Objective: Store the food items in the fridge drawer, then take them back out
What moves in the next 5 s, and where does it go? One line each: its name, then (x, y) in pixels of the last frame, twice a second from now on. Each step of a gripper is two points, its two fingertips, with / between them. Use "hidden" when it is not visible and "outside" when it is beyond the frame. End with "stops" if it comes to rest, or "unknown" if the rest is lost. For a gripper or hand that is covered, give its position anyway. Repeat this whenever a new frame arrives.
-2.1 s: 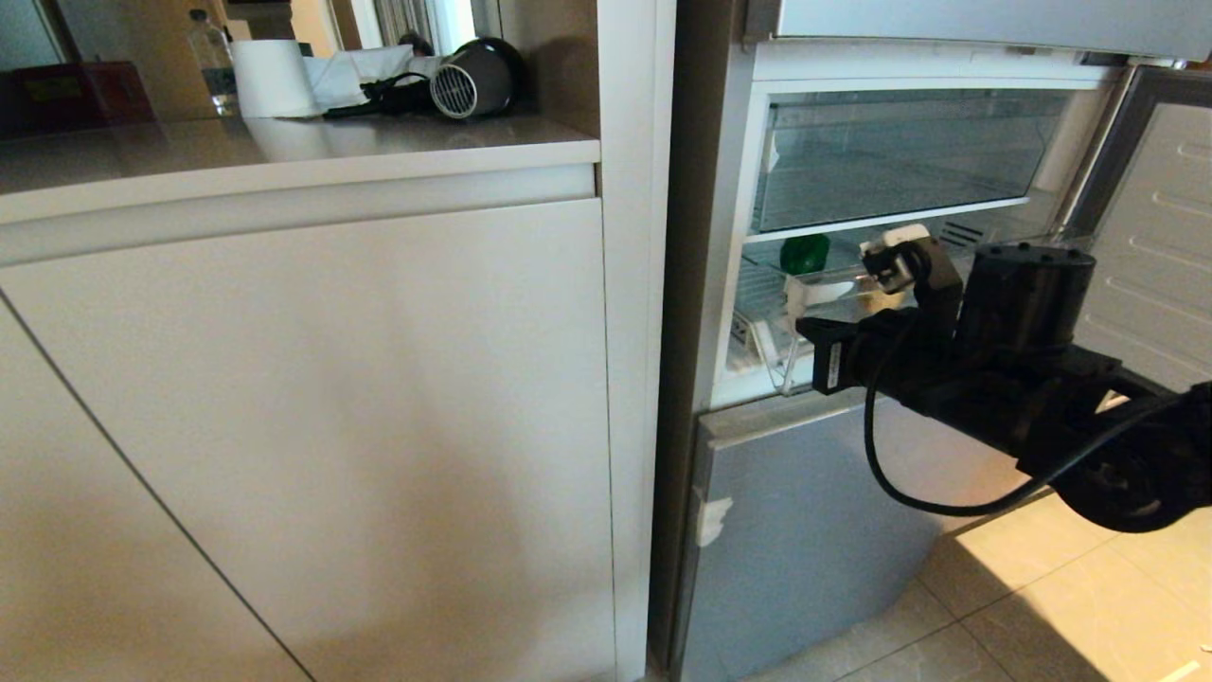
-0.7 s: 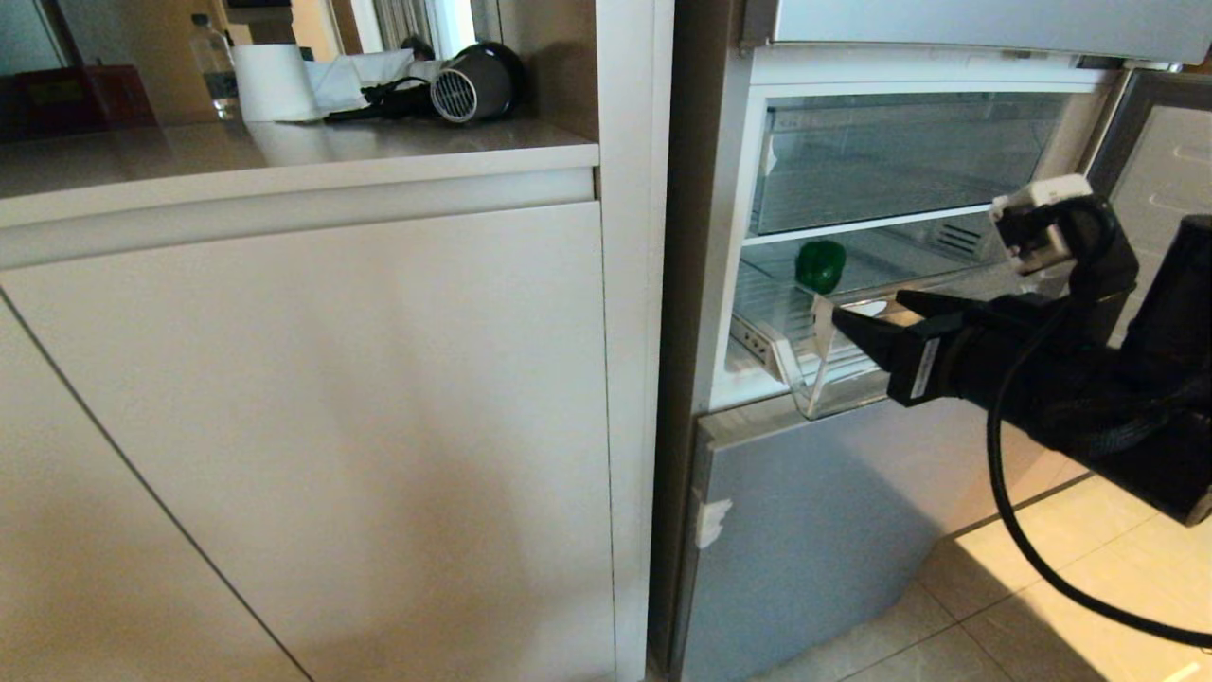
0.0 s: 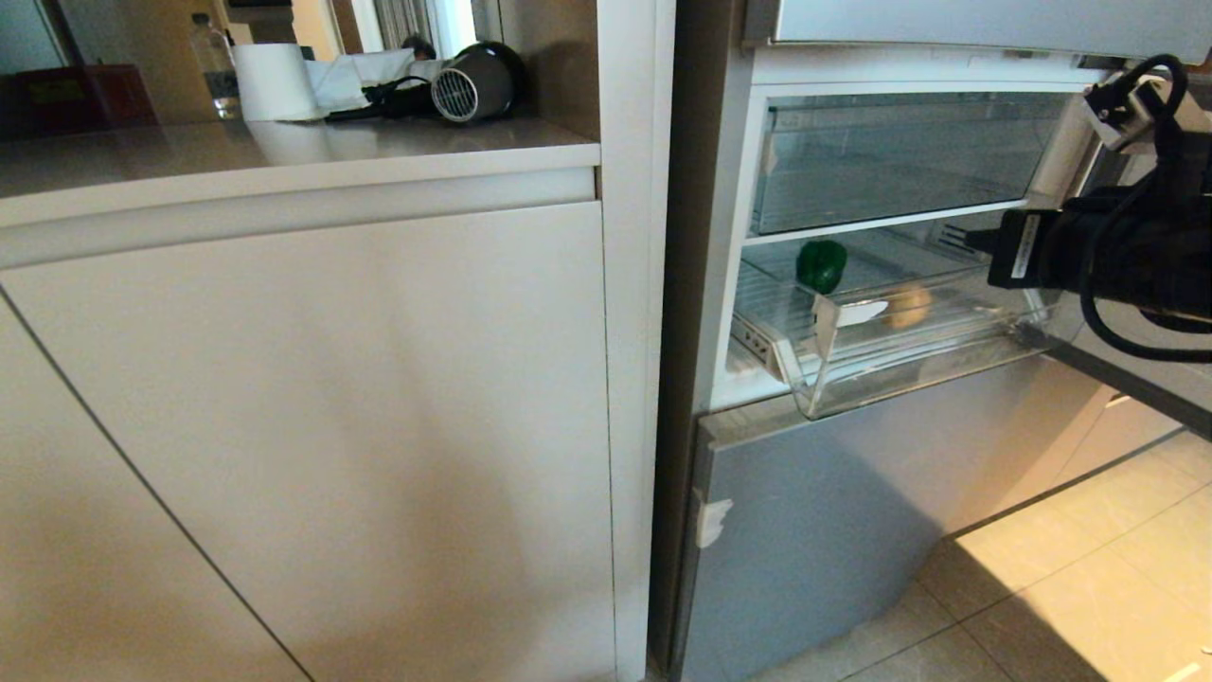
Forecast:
clear plastic fridge drawer: (901, 314) (901, 314) (901, 314) (926, 327) (948, 339) (964, 348) (979, 356) stops
green bell pepper: (820, 267) (820, 267) (820, 267) (840, 275) (857, 284) (868, 291) (880, 297) stops
yellow-brown potato: (907, 307) (907, 307) (907, 307) (932, 318) (954, 329) (965, 337) (975, 344) (959, 347) stops
robot's right gripper: (972, 231)/(974, 231) (939, 235)/(941, 235) (906, 254)/(908, 254) (928, 281)/(930, 281) (989, 275)/(991, 276) (1002, 289)/(1004, 289) (1046, 313)/(1048, 313) (1094, 265)/(1096, 265) outside outside outside

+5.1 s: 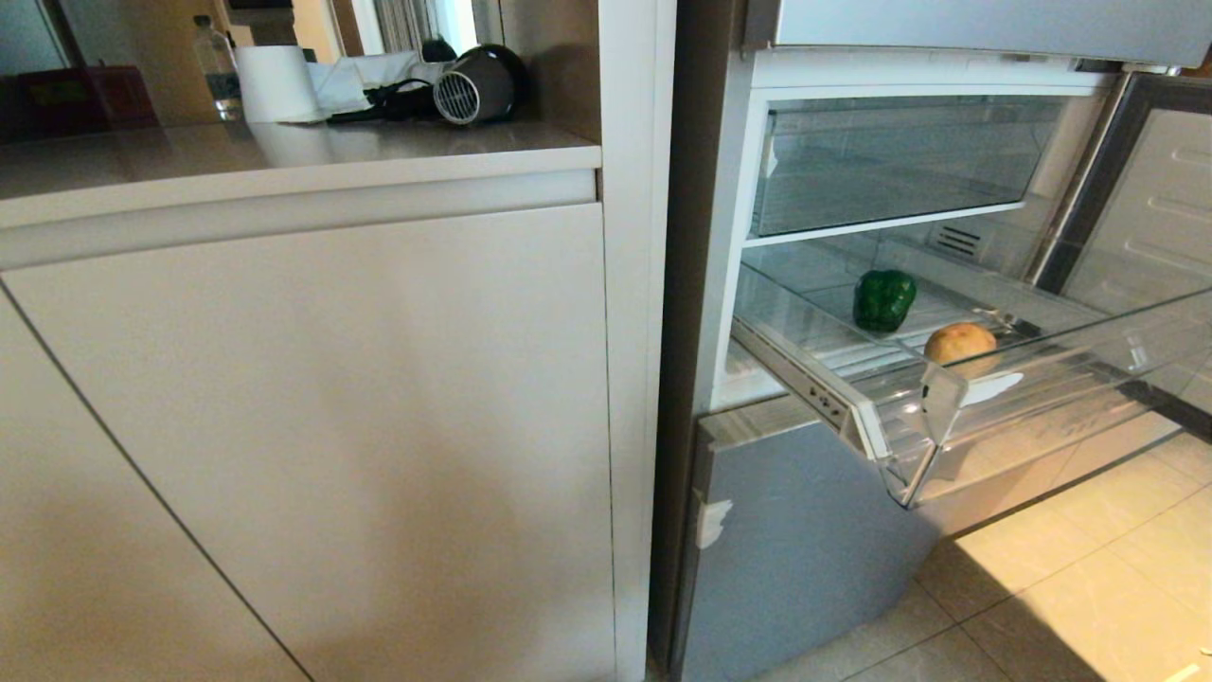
clear plastic fridge drawer: (983, 362) (983, 362) (974, 381) (949, 424) (927, 455) (918, 471) (909, 486) (904, 496) (901, 502) stops
green bell pepper: (882, 301) (882, 301) (877, 320) (863, 361) (852, 394) (847, 410) (842, 426) (838, 435) (836, 440) stops
yellow-brown potato: (960, 350) (960, 350) (950, 374) (929, 418) (914, 451) (906, 468) (898, 484) (893, 494) (891, 498) stops

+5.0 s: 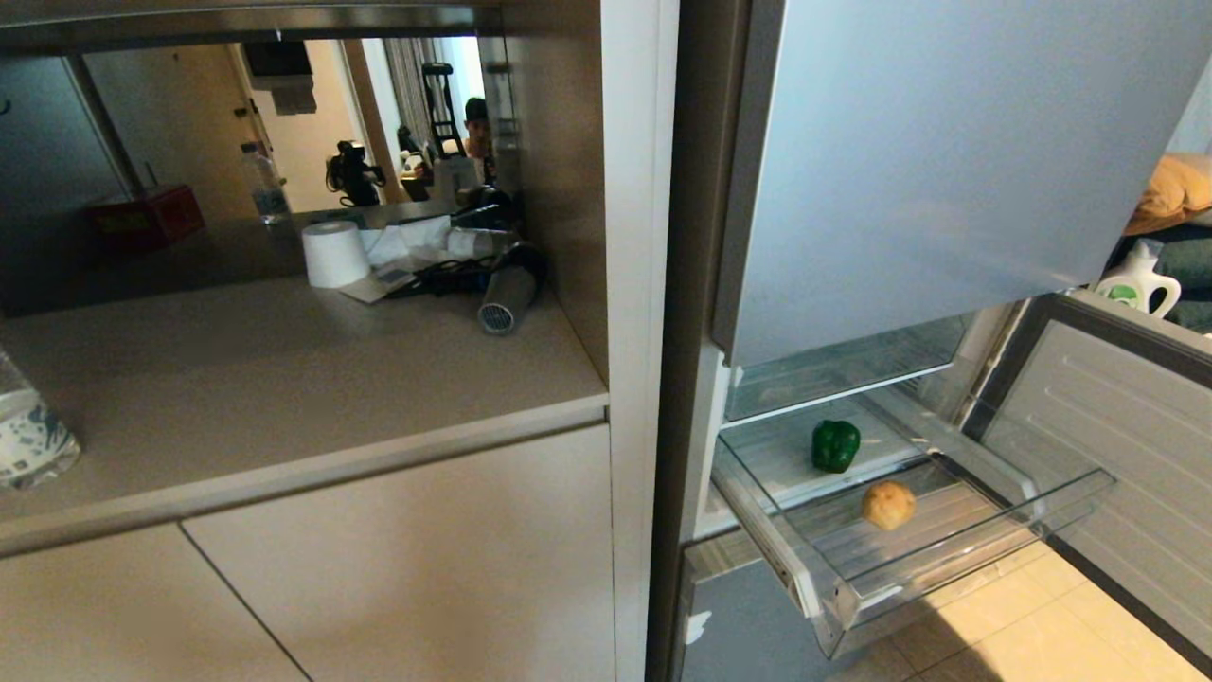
clear plastic fridge drawer: (898, 508) (829, 491) (772, 481) (783, 518) (796, 566) stops
green bell pepper: (835, 445) (774, 433) (722, 426) (729, 454) (739, 486) stops
yellow-brown potato: (888, 504) (825, 487) (771, 476) (782, 509) (798, 551) (801, 557) stops
robot's right gripper: outside outside outside outside outside outside outside outside (1083, 562)/(1085, 563) (958, 565)/(960, 565) (923, 568)/(925, 568)

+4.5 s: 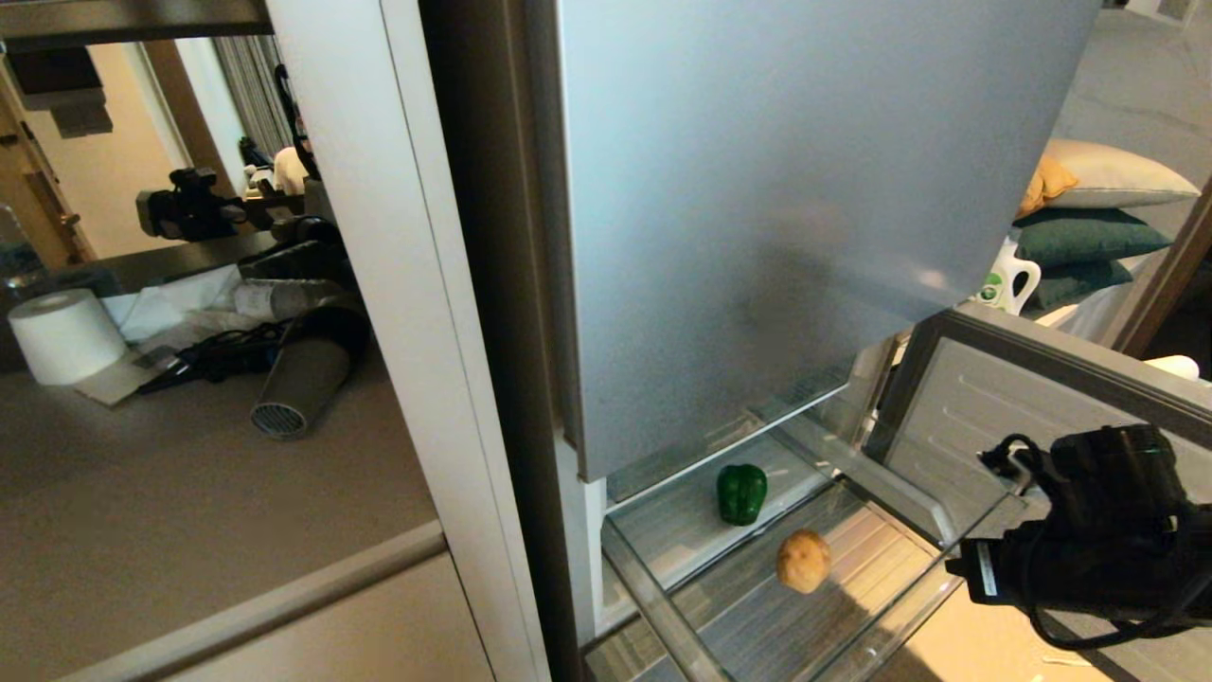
robot's right gripper: (954, 563)/(956, 563) (921, 568)/(923, 568) (866, 557)/(902, 550) (838, 539)/(892, 525) (831, 552)/(884, 519) (806, 548)/(857, 510) (791, 553)/(839, 517) (787, 562)/(835, 525) (781, 568)/(827, 533) stops

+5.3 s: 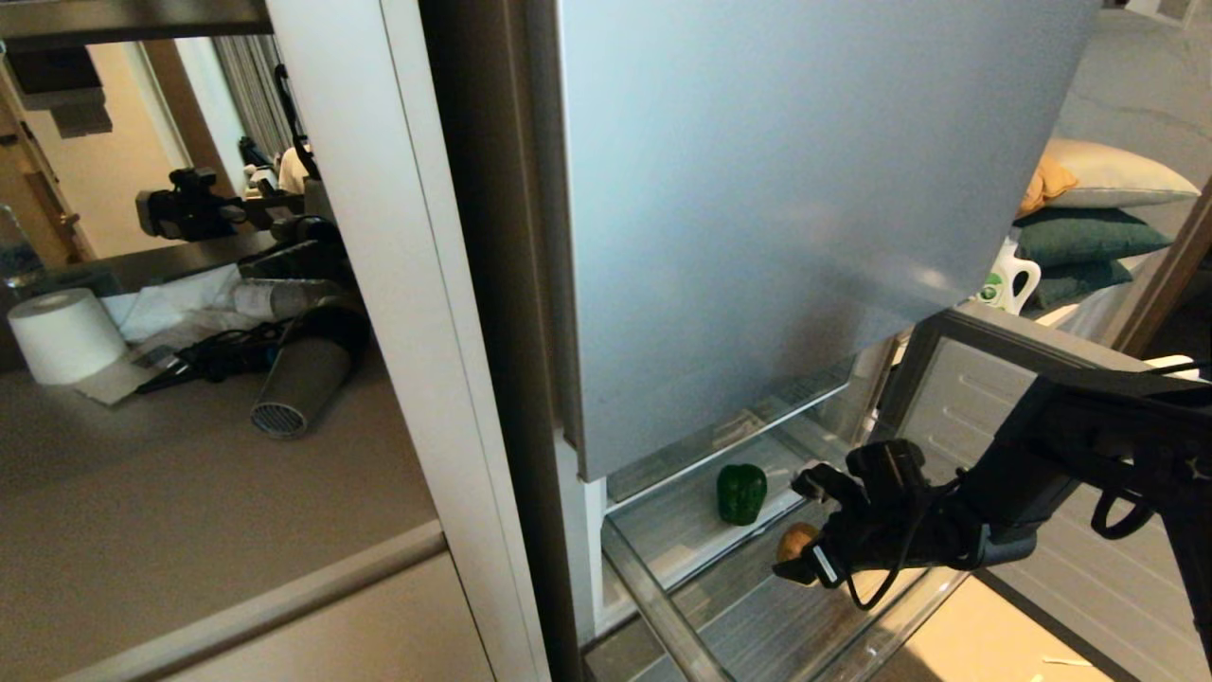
yellow-brown potato: (803, 553) (803, 553) (803, 553) (805, 551) (805, 516) (811, 514) (822, 529) (833, 546) (885, 584) (972, 625) (1125, 667)
robot's right gripper: (778, 567)/(825, 530) (777, 569)/(825, 532) (782, 566)/(822, 536) (785, 566)/(823, 536) (781, 533)/(820, 504) (788, 529)/(829, 498) (796, 554)/(837, 515) (805, 575)/(847, 529) (842, 605)/(887, 552) (921, 651)/(978, 603) outside/(1137, 673)

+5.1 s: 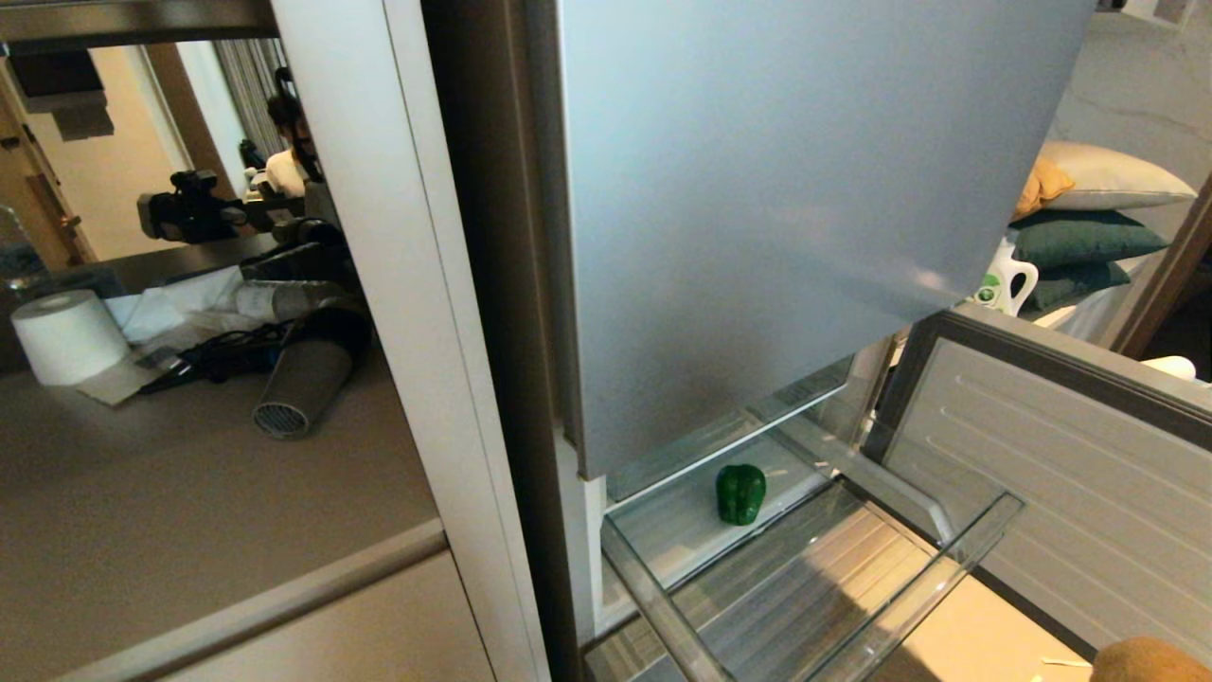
clear plastic fridge drawer: (799, 574) (799, 574) (799, 574) (799, 574) (799, 574) (800, 574) (839, 581) (972, 608) (984, 613) stops
green bell pepper: (740, 493) (740, 493) (740, 493) (740, 493) (740, 493) (741, 493) (775, 502) (899, 539) (910, 545) stops

